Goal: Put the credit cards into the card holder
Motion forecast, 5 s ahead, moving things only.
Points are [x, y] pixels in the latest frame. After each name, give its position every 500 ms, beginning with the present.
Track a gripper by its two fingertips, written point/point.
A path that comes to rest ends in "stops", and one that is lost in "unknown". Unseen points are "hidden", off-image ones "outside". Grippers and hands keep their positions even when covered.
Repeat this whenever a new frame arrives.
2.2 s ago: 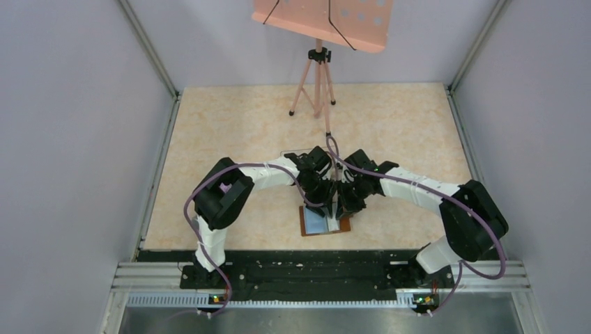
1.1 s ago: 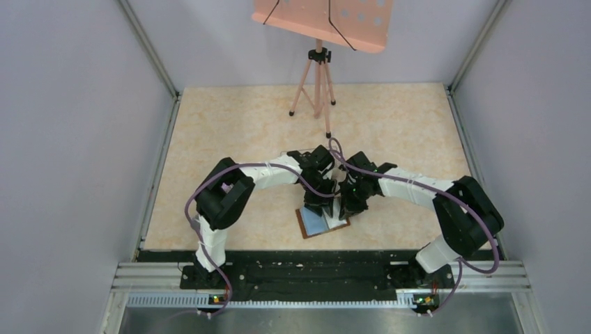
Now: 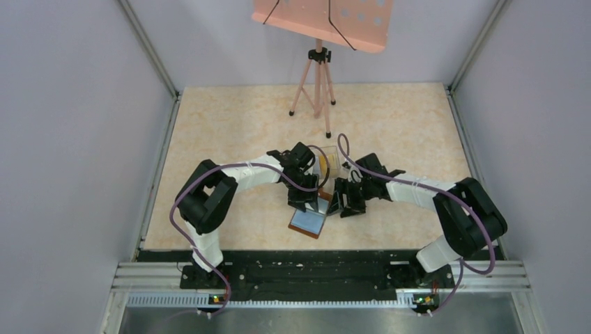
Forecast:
brown card holder with clear sleeves: [311, 214] [311, 213] [313, 206] [316, 193] [318, 183] [318, 179] [318, 180] [320, 185] [320, 187] [322, 186] [325, 186]
robot's left gripper: [306, 211]/[318, 210] [307, 211]/[318, 211] [303, 202]/[316, 201] [307, 189]/[318, 189] [318, 196]/[319, 196] [317, 191]/[317, 191] [316, 194]/[316, 194] [315, 200]/[315, 200] [314, 202]/[314, 202] [315, 200]/[315, 201] [319, 202]/[319, 203]
robot's right gripper: [328, 213]/[340, 215] [322, 209]/[325, 210] [325, 198]/[325, 198] [331, 191]/[331, 191] [332, 180]/[332, 180] [331, 176]/[331, 176] [331, 177]/[332, 179] [330, 170]/[332, 172] [324, 179]/[324, 179] stops

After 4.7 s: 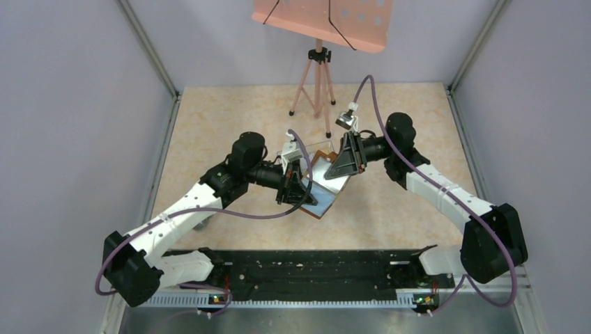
brown card holder with clear sleeves: [324, 185] [326, 186] [321, 190] [316, 194] [315, 200] [328, 208] [340, 216] stops
clear plastic card box: [307, 160] [307, 160] [307, 160] [306, 161] [306, 161] [308, 161] [309, 161] [309, 161] [308, 161] [303, 165] [290, 172]
gold credit card: hidden hidden hidden hidden [322, 159] [323, 159] [323, 159] [323, 159] [323, 160] [318, 164] [307, 173]
robot's left gripper: [318, 201]/[318, 202] [319, 202]/[319, 203] [319, 203]/[319, 204] [318, 186]/[319, 200] [277, 156]/[297, 180] [283, 158]/[305, 172] [287, 169]/[309, 177] [284, 194]/[306, 197] [274, 179]/[296, 176] [283, 173]/[303, 171] [290, 174]/[305, 171]
robot's right gripper: [324, 176]/[322, 177] [321, 178]/[321, 178] [321, 182]/[321, 182] [318, 181]/[318, 181] [315, 193]/[315, 193] [326, 207]/[326, 207] [340, 201]/[353, 212] [357, 178]/[376, 187] [334, 151]/[350, 157] [323, 160]/[327, 161] [311, 178]/[317, 179]

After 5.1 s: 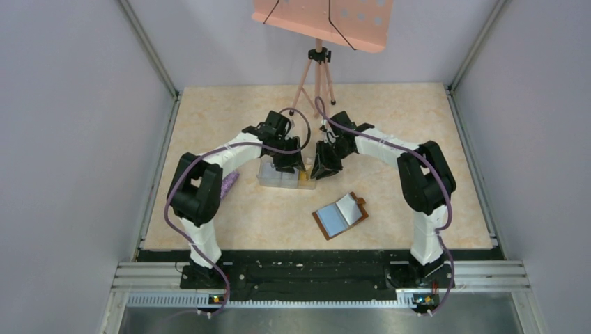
robot's left gripper: [294, 172]/[304, 170] [298, 177]/[302, 177] [299, 177]/[299, 177] [300, 176]/[301, 176] [303, 179]/[306, 179] [305, 178]/[311, 177] [291, 180]/[302, 179] [300, 180]/[301, 180] stops

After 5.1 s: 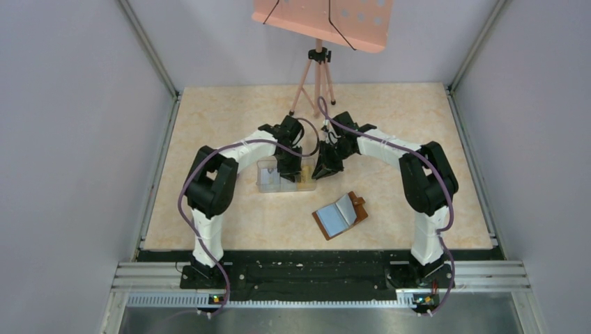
gold credit card: [306, 175] [305, 176] [305, 176] [305, 176] [304, 176] [304, 176] [304, 176] [304, 175] [304, 175] [306, 163] [313, 158]
robot's left gripper: [295, 181]/[300, 180] [302, 180]/[302, 180] [298, 177]/[304, 177] [303, 180]/[303, 180] [296, 177]/[304, 177] [299, 179]/[299, 179] [300, 177]/[300, 177] [306, 172]/[309, 172] [310, 174]/[310, 174] [307, 171]/[307, 171] [309, 167]/[309, 167]
robot's right gripper: [314, 178]/[315, 178] [314, 178]/[314, 178] [314, 178]/[314, 178] [313, 178]/[314, 178] [313, 178]/[314, 179] [313, 178]/[314, 179] [313, 179]/[314, 179] [313, 179]/[314, 179] [313, 178]/[314, 179] [310, 174]/[318, 175] [325, 150]/[336, 154]

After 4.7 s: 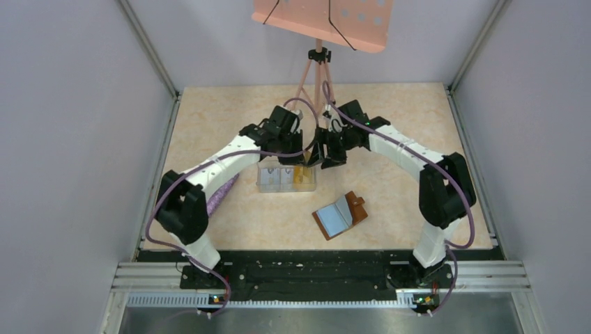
gold credit card: [307, 157] [315, 159] [323, 160] [325, 161] [326, 189] [344, 208] [350, 213] stops
robot's left gripper: [305, 164]/[305, 164] [312, 168]/[312, 168] [319, 162]/[319, 162] [320, 161]/[320, 161] [303, 187]/[309, 185] [313, 220]/[315, 220] [322, 214]/[323, 215] [322, 214]/[323, 214] [317, 213]/[318, 213] [319, 220]/[319, 220] [320, 221]/[320, 221]
robot's right gripper: [309, 165]/[321, 167] [327, 153]/[336, 158] [328, 163]/[330, 167] [327, 159]/[327, 159] [326, 184]/[326, 184] [347, 208]/[347, 208] [352, 210]/[352, 210] stops

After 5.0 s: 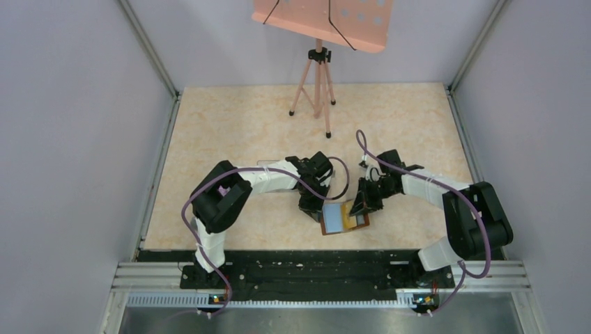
brown card holder with clear sleeves: [344, 216] [344, 216] [345, 218] [346, 219] [349, 220] [356, 219] stops
robot's left gripper: [320, 221]/[320, 221] [320, 221]/[320, 221] [320, 221]/[320, 221] [320, 221]/[320, 221] [321, 221]/[321, 221] [325, 220]/[325, 220] [328, 218]/[328, 218] [331, 219]/[331, 219] stops
robot's right gripper: [351, 214]/[351, 214] [348, 213]/[348, 213] [350, 217]/[350, 217] [347, 218]/[347, 218] [346, 218]/[352, 219] [344, 216]/[362, 217] [345, 214]/[365, 214] [346, 216]/[363, 216] [341, 214]/[350, 216] [348, 214]/[364, 215] [350, 219]/[358, 220]

